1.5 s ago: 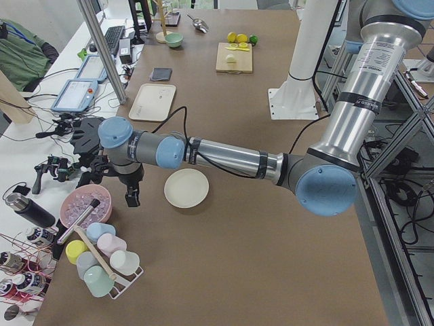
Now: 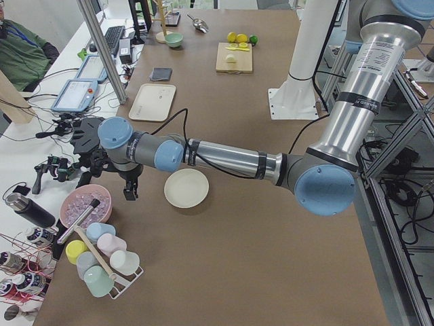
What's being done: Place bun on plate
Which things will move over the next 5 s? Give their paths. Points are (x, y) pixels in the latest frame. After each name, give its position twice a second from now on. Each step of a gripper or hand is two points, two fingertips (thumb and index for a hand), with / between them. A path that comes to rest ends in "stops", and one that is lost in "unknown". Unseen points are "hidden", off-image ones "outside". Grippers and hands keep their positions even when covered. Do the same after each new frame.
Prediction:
round cream plate: (186, 188) (186, 188) (186, 188) (186, 188) (186, 188) (186, 188) (186, 188) (185, 180) (180, 161) (180, 135) (189, 108)
left gripper: (129, 200)/(135, 199) (142, 208)/(147, 207) (155, 217)/(160, 214) (166, 223)/(171, 219) (170, 220)/(175, 216) (174, 217)/(178, 213) (176, 214)/(180, 211) (174, 205)/(178, 203) (165, 185)/(168, 183) (164, 158)/(167, 156) (175, 128)/(178, 126)

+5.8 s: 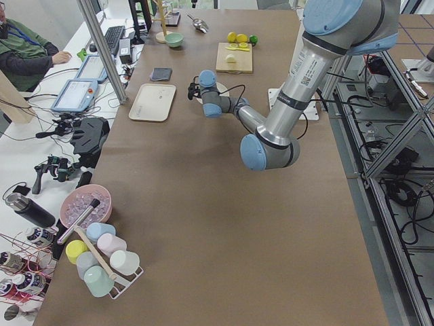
pale bun: (231, 58) (231, 58) (231, 58) (231, 58) (231, 58) (231, 58) (231, 58) (231, 58) (227, 59) (222, 60) (218, 60)
left gripper: (204, 106)/(207, 105) (184, 115)/(187, 114) (165, 124)/(168, 123) (158, 148)/(161, 147) (158, 162)/(161, 162) (160, 171)/(164, 171) (163, 178)/(166, 178) (164, 182)/(167, 182) (164, 184)/(167, 184) (164, 186)/(167, 186) (164, 188)/(167, 188)
right gripper: outside outside (198, 29)/(199, 27) (205, 36)/(205, 33) (216, 47)/(216, 44) (228, 58)/(228, 55) (233, 60)/(233, 56) (234, 61)/(234, 58) (230, 61)/(230, 58) (225, 61)/(225, 58) (219, 61)/(220, 58)

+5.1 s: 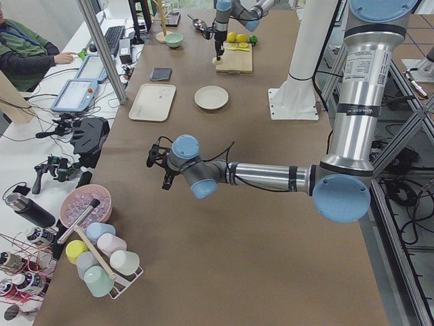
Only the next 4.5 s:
pale bun: (217, 60) (216, 70) (215, 80) (214, 88) stops
left gripper: (164, 189)/(167, 189) (163, 188)/(167, 188) (162, 187)/(166, 187) (162, 187)/(165, 187) (162, 188)/(166, 188) (160, 188)/(164, 188) (142, 191)/(146, 191) (134, 193)/(139, 193) (128, 195)/(133, 195) (121, 197)/(127, 197)
right gripper: (218, 61)/(219, 58) (217, 70)/(218, 67) (216, 80)/(217, 76) (216, 87)/(217, 83) (217, 87)/(217, 82) (204, 75)/(204, 69) (189, 50)/(190, 46) outside outside outside
person's hand: (72, 54)/(79, 54) (72, 54)/(79, 54) (72, 54)/(79, 54) (72, 54)/(79, 54) (67, 53)/(73, 53) (30, 43)/(35, 47) (4, 57)/(7, 63) (24, 56)/(29, 59) (48, 53)/(54, 55) (72, 51)/(79, 50)

